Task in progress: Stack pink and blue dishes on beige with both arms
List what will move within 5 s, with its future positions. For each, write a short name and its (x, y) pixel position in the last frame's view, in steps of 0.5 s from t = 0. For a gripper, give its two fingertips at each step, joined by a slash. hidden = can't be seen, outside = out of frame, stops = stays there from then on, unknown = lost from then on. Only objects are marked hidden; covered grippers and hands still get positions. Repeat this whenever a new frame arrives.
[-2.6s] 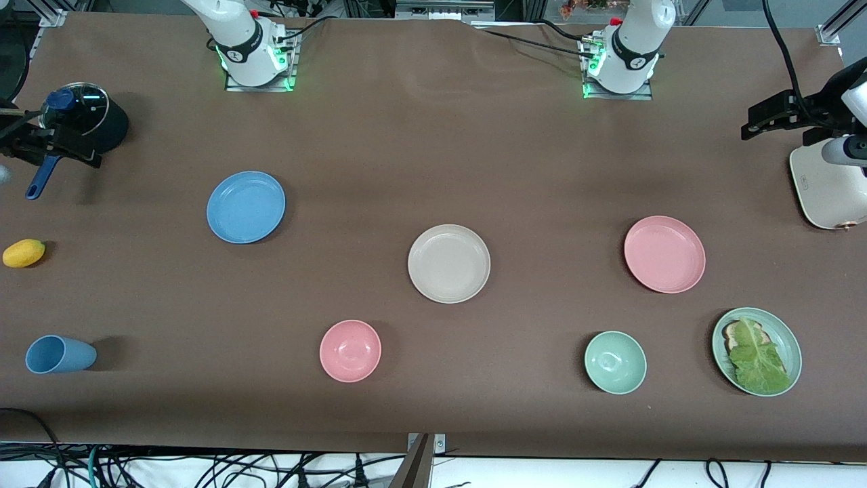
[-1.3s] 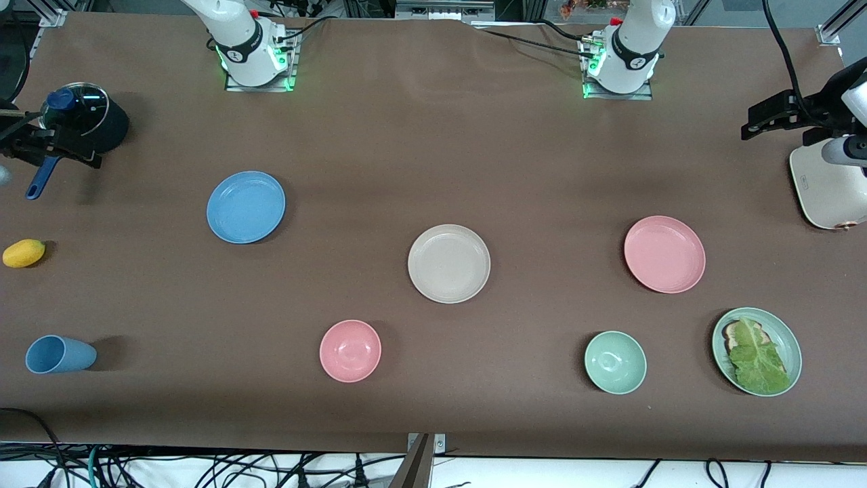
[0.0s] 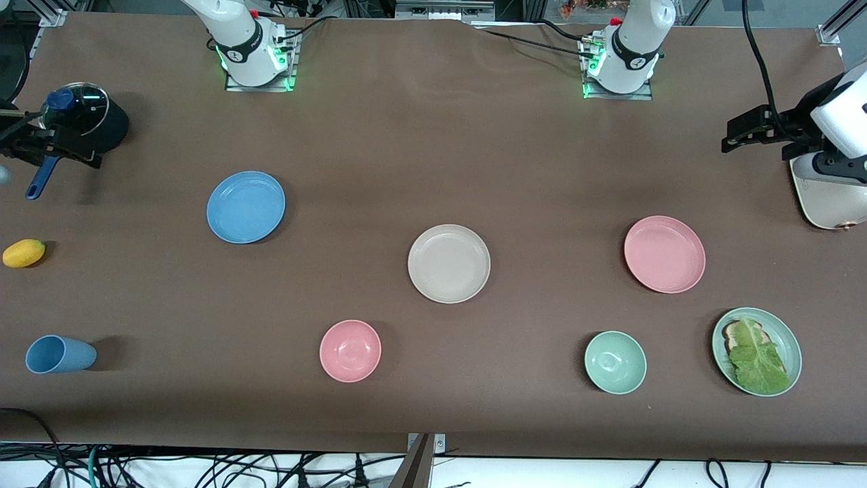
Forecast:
robot's left gripper: (726, 147)/(781, 154) (710, 174)/(761, 180) (685, 217)/(730, 220) (690, 235)/(727, 238) (702, 231)/(737, 238) (702, 232)/(733, 241) (700, 238)/(730, 246) (692, 243)/(721, 251) (686, 246)/(713, 253) (684, 248)/(710, 253) (684, 250)/(703, 254)

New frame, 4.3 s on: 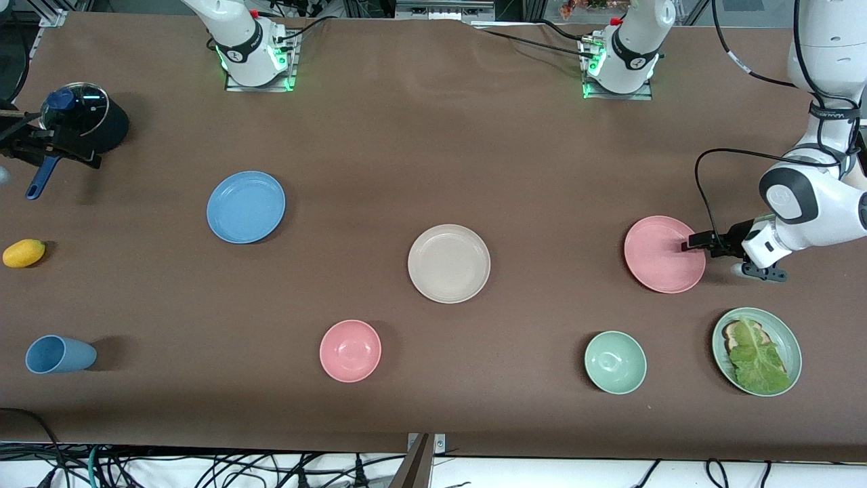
pink plate: (664, 253) (664, 253) (660, 253) (658, 253) (672, 254) (684, 253) (679, 252) (616, 255) (553, 262) (505, 261) (461, 258)
robot's left gripper: (684, 248)/(711, 253) (684, 249)/(705, 254) (687, 256)/(691, 257) (689, 259)/(691, 260) (702, 267)/(704, 267) (723, 261)/(725, 262) (720, 258)/(722, 259) (657, 257)/(659, 257) (594, 262)/(596, 262) (531, 263)/(533, 263) (496, 253)/(499, 252)

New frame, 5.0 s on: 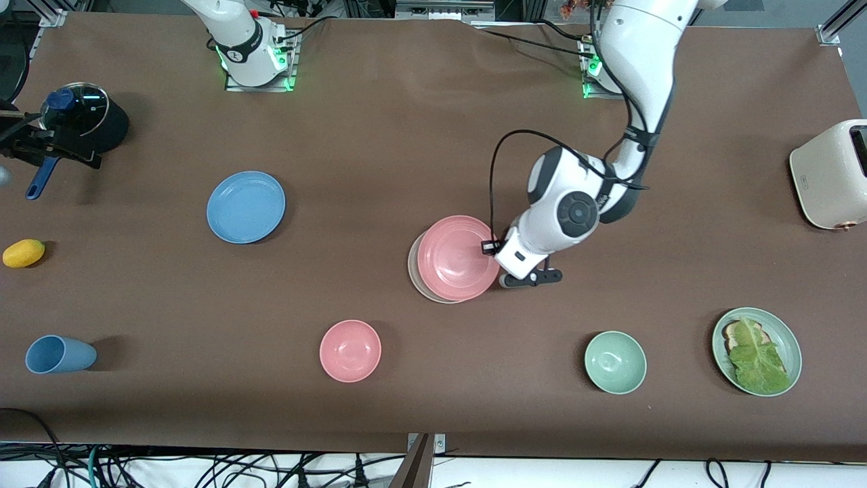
pink plate: (459, 258) (447, 255) stops
blue plate: (247, 207) (247, 207) (247, 207) (247, 207) (247, 207) (247, 207) (247, 207) (247, 208) (249, 210) (281, 223) (330, 245)
robot's left gripper: (495, 252)/(497, 252) (477, 241)/(480, 241) (477, 248)/(494, 245) (497, 256)/(523, 251) (548, 266)/(581, 262) (607, 270)/(643, 267) (663, 267)/(701, 262) (684, 255)/(726, 251) (709, 233)/(755, 230) (732, 178)/(780, 175) (742, 174)/(791, 172)
robot's right gripper: (44, 162)/(97, 165) (44, 162)/(97, 165) (44, 162)/(97, 165) (48, 162)/(100, 165) (119, 198)/(162, 201) (170, 200)/(203, 206) (191, 205)/(219, 207) (203, 208)/(221, 208) (215, 209)/(218, 209) (217, 208)/(218, 208) (232, 233)/(233, 233)

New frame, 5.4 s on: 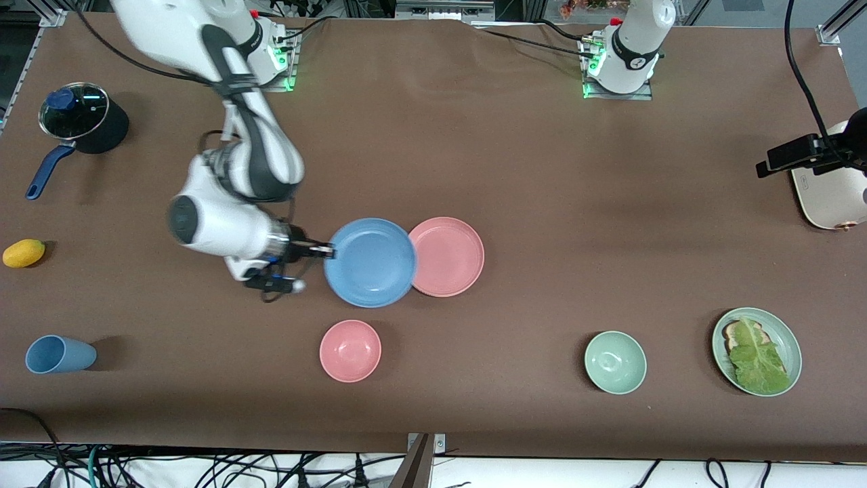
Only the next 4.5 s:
blue plate: (370, 262) (427, 255) (438, 249) (440, 252) stops
robot's left gripper: (760, 170)/(811, 168) (778, 145)/(834, 146) (767, 133)/(824, 136) (744, 134)/(798, 138) (733, 137)/(785, 142) (716, 146)/(767, 151) (712, 151)/(761, 156) stops
robot's right gripper: (329, 255)/(331, 255) (389, 248)/(390, 248) (399, 240)/(401, 240) (389, 244)/(405, 244) (302, 255)/(342, 255) (179, 199)/(227, 198) (77, 161)/(131, 162) (75, 151)/(128, 150) (72, 145)/(125, 146) (72, 157)/(126, 158)

